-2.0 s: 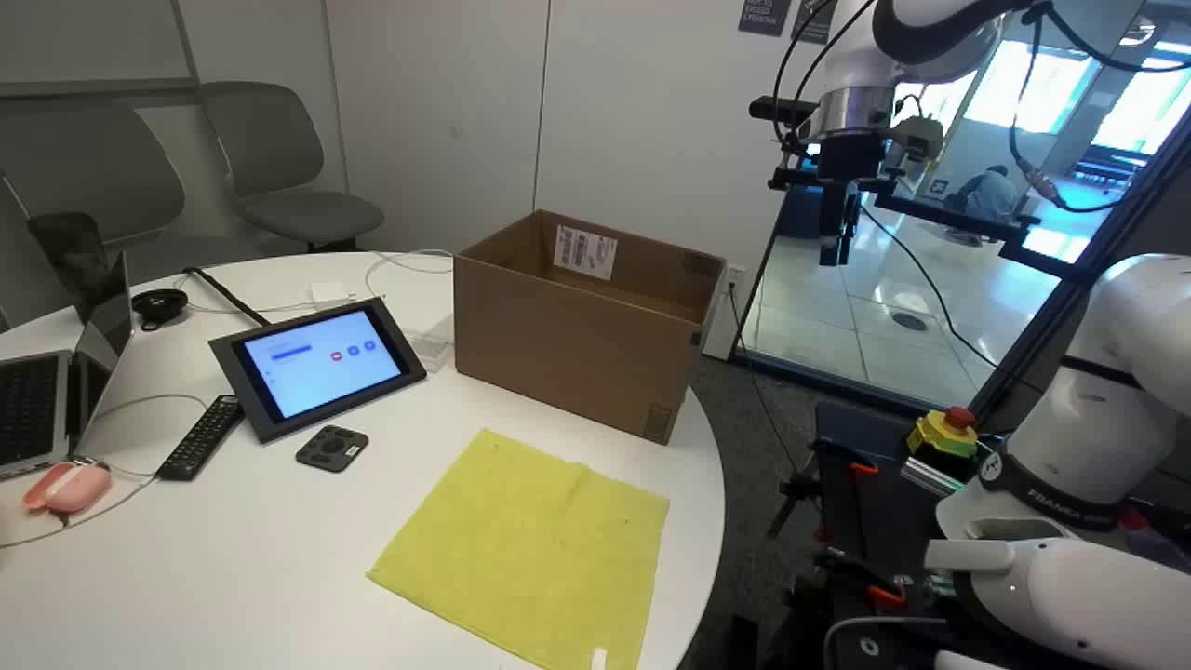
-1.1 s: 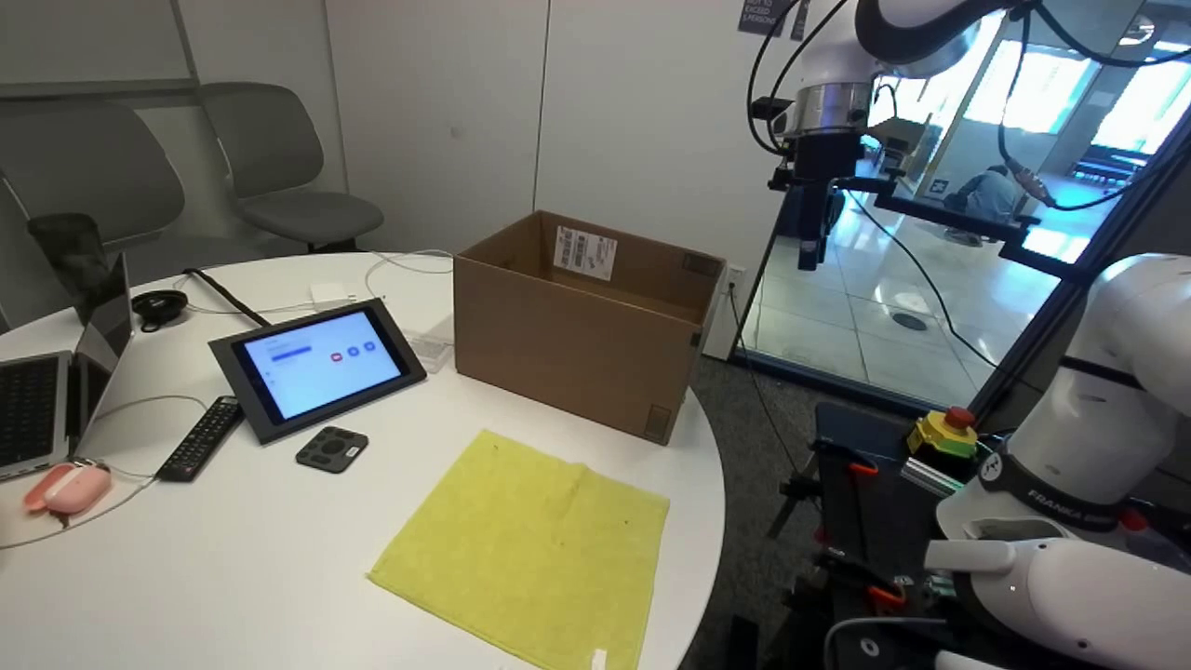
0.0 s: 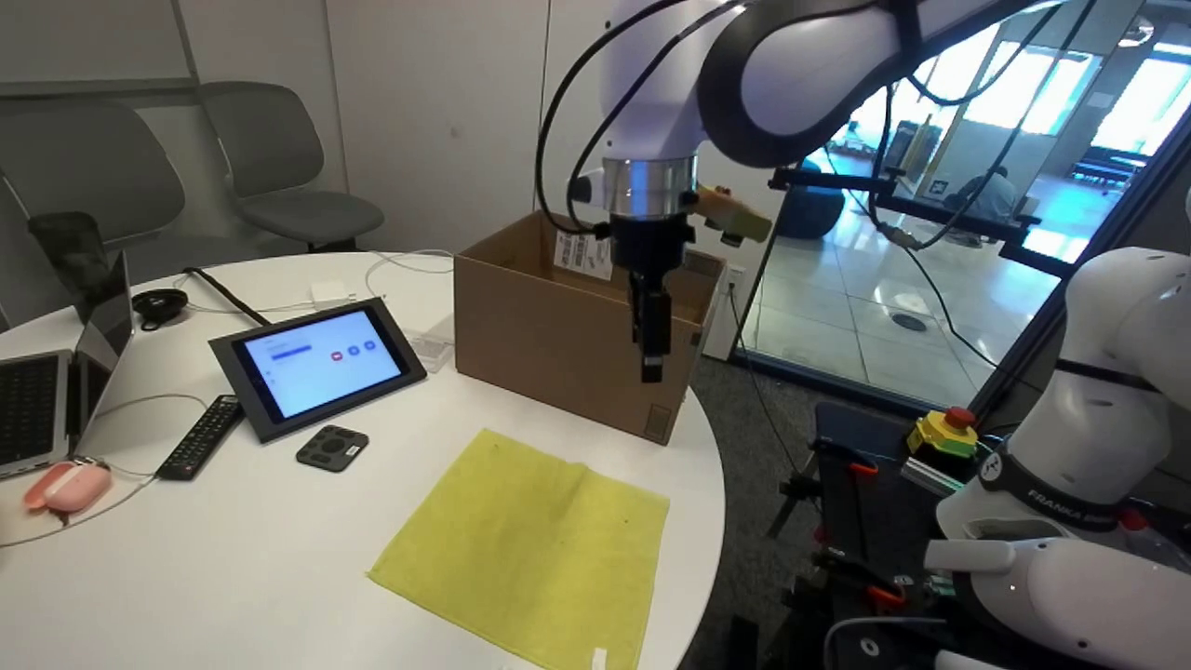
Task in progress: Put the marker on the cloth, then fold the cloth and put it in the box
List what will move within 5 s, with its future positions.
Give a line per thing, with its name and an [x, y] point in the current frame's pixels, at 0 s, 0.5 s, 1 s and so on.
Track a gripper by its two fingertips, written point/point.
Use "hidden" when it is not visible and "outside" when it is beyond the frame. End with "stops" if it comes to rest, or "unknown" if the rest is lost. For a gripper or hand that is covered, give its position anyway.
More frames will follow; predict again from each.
gripper: [639, 341]/[650, 379] [580, 443]/[598, 498] [540, 551]/[564, 622] [508, 638]/outside outside outside outside outside outside outside outside

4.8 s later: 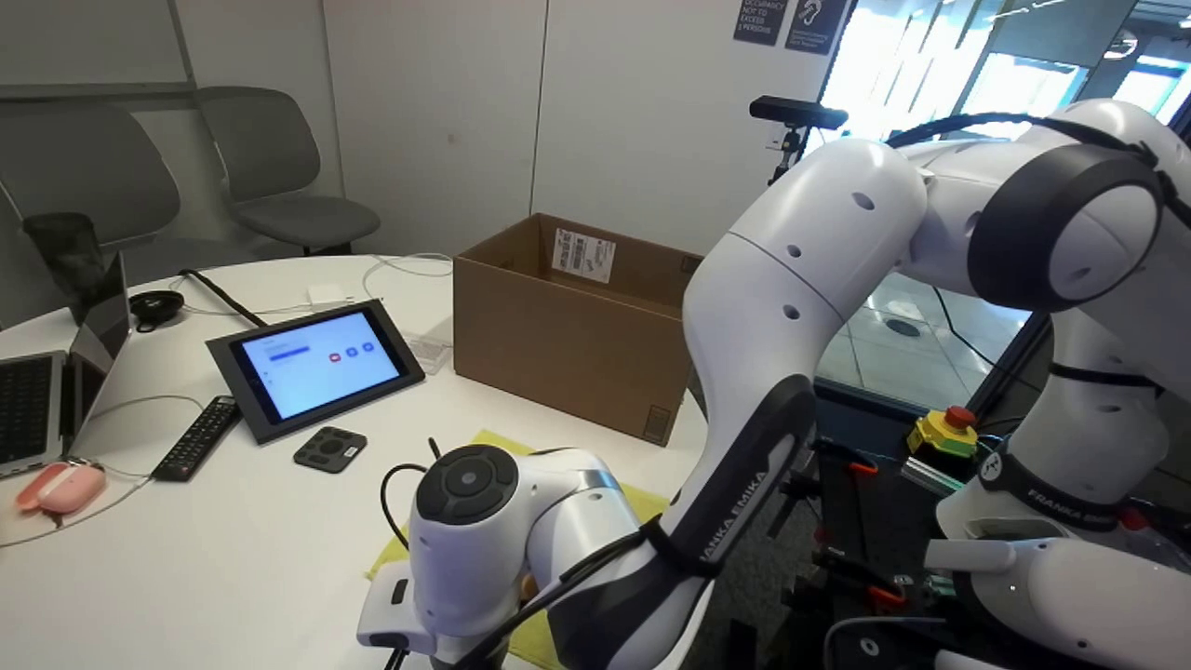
gripper: outside [476, 666]/outside [513, 579]/[524, 588] [555, 506]/[565, 512] [563, 498]/[573, 503] [552, 515]/[563, 519] [539, 531]/[553, 537] [521, 519]/[565, 537] [528, 490]/[577, 512] [576, 476]/[624, 496] [610, 484]/[658, 504]

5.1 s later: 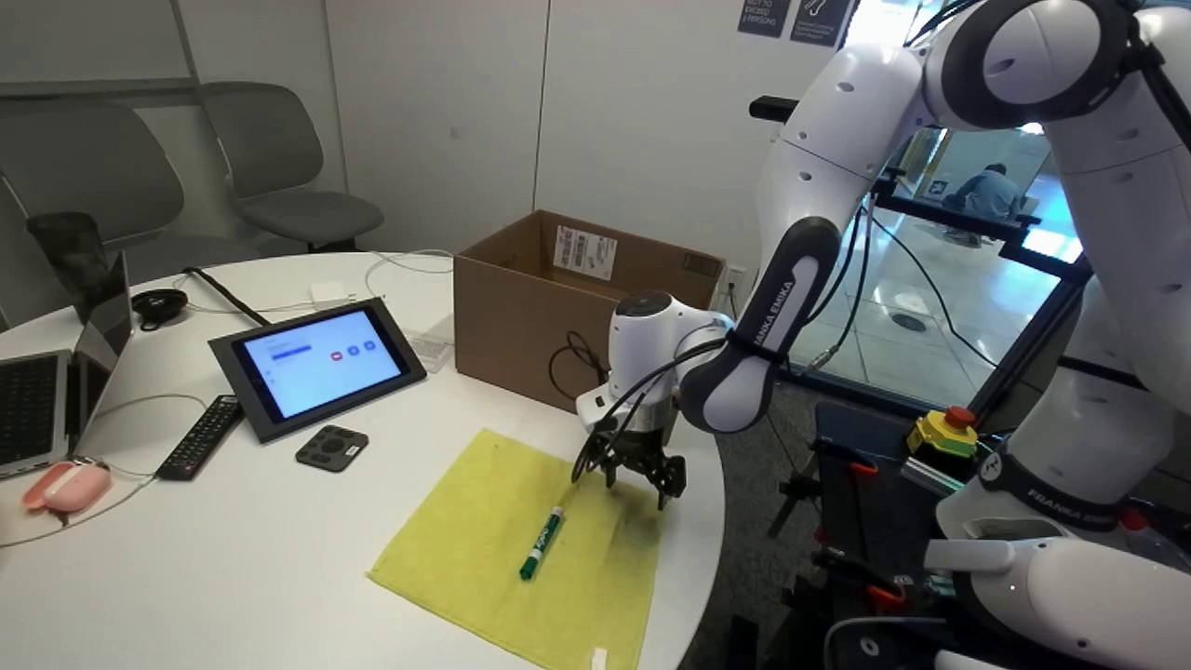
yellow cloth: [532, 553] [532, 553] [533, 553] [536, 554] [539, 554] [541, 555] [542, 555] [540, 553] [534, 551] [522, 548] [504, 538]
gripper: [612, 485]/[660, 505] [624, 491]/[672, 510] [630, 494]/[678, 516] [635, 501]/[683, 523] [646, 517]/[669, 528] [655, 525]/[661, 527] [651, 519]/[657, 523] [646, 514]/[651, 517] [631, 493]/[635, 496] [592, 472]/[595, 475] [540, 435]/[541, 439]

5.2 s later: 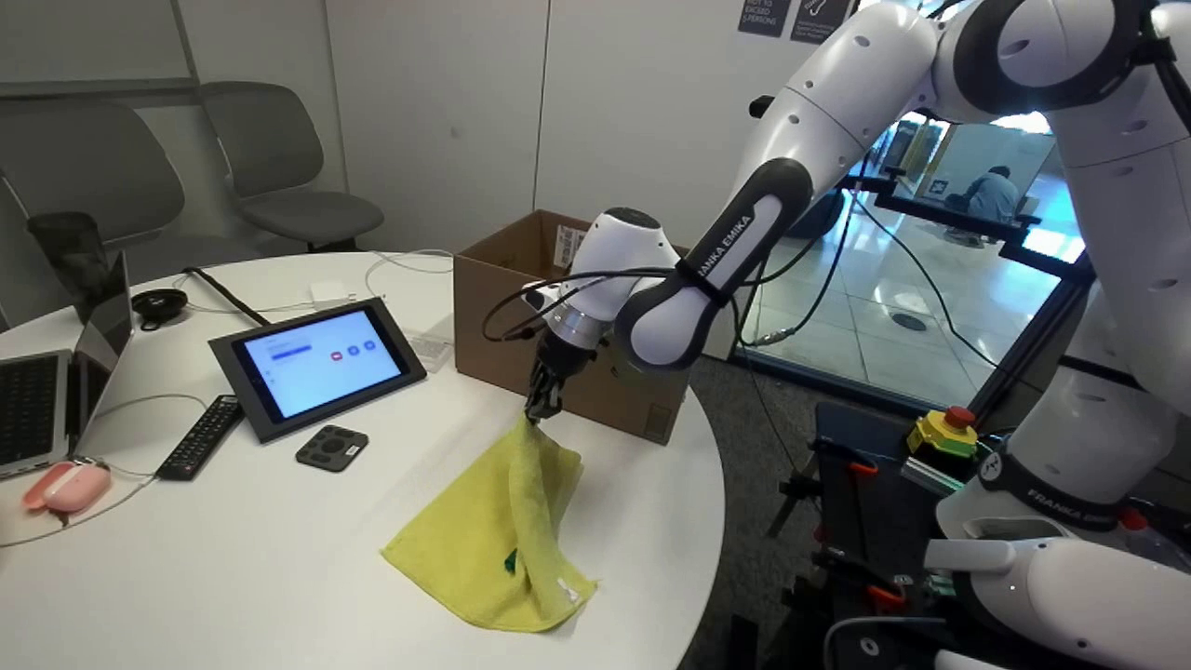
gripper: [526, 420]/[526, 424] [513, 435]/[512, 438] [508, 445]/[502, 463] [536, 415]/[522, 452] [574, 428]/[554, 463] [587, 488]/[548, 519] [588, 523]/[538, 552] [592, 565]/[533, 594] [600, 571]/[541, 595] stops

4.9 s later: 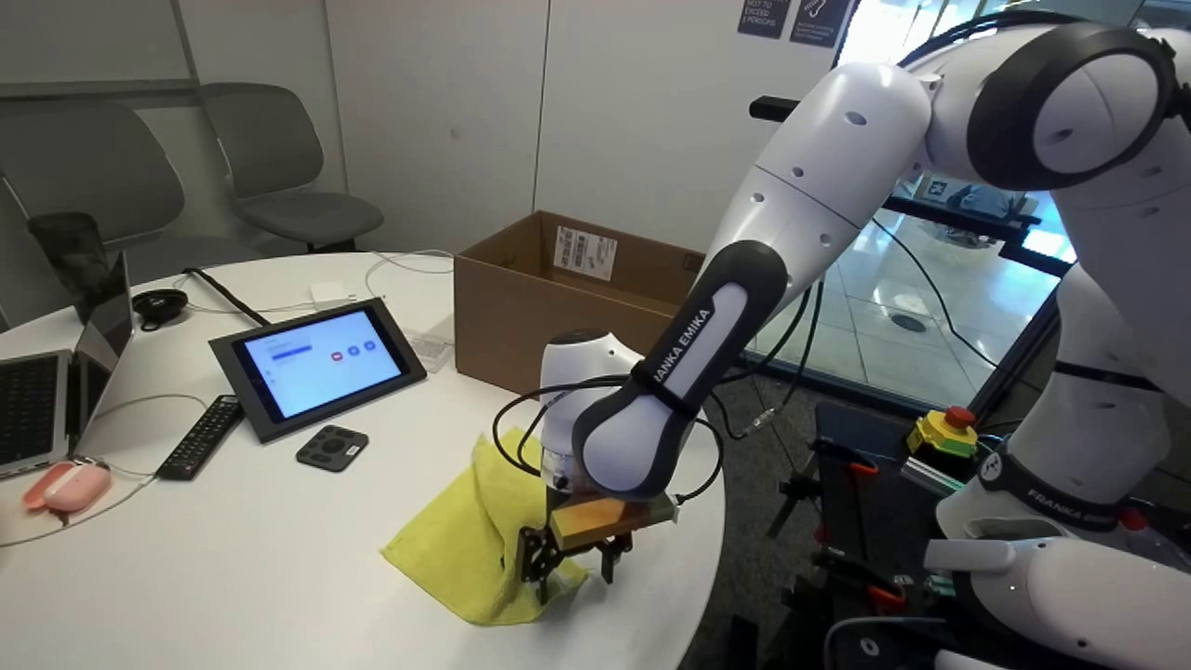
gripper: [605, 578]/[545, 598] [596, 574]/[539, 590] [576, 585]/[553, 590] [569, 582]/[556, 585] [561, 565]/[559, 566] [553, 540]/[550, 541] [504, 509]/[501, 510] [460, 537]/[453, 541] [455, 530]/[408, 556] [453, 540]/[387, 582] [491, 571]/[433, 620]

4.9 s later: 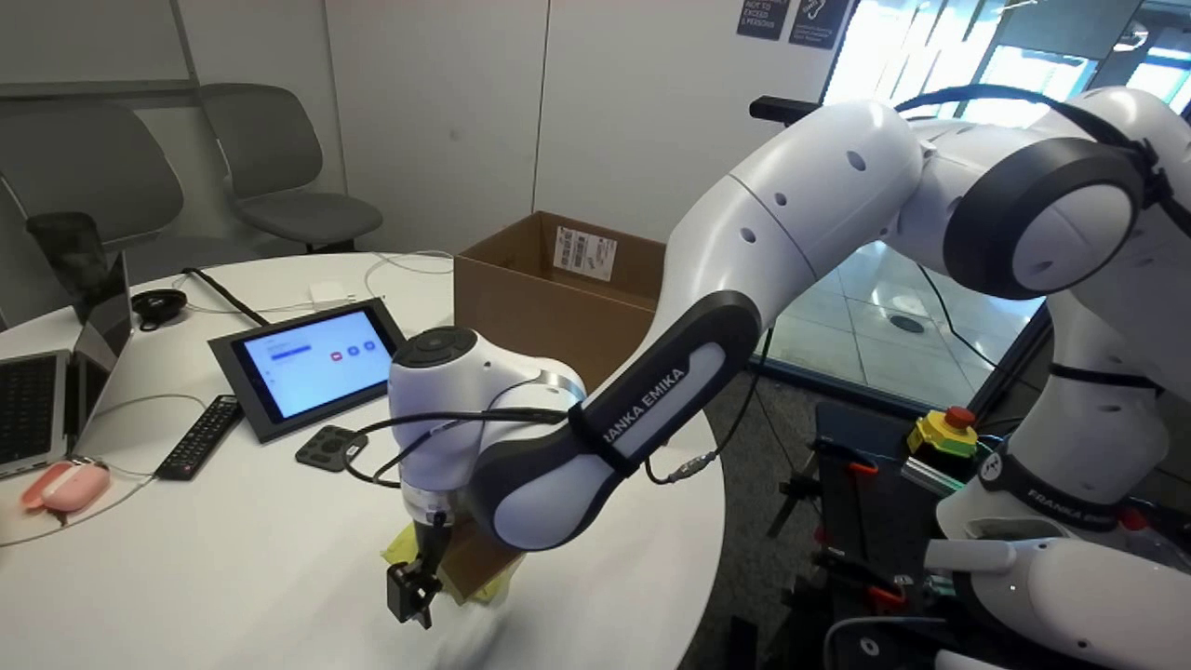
yellow cloth: [482, 523] [482, 523] [482, 523] [482, 523] [481, 523] [481, 523] [479, 519] [483, 508] [496, 495] [519, 479] [545, 463]
gripper: [486, 569]/[427, 618] [509, 575]/[454, 624] [511, 567]/[457, 612] [502, 559]/[447, 603] [502, 561]/[449, 602] [480, 574]/[459, 589] [467, 578]/[463, 581] [454, 538]/[450, 541] [490, 509]/[484, 510] [532, 483]/[526, 484] [562, 448]/[558, 447]

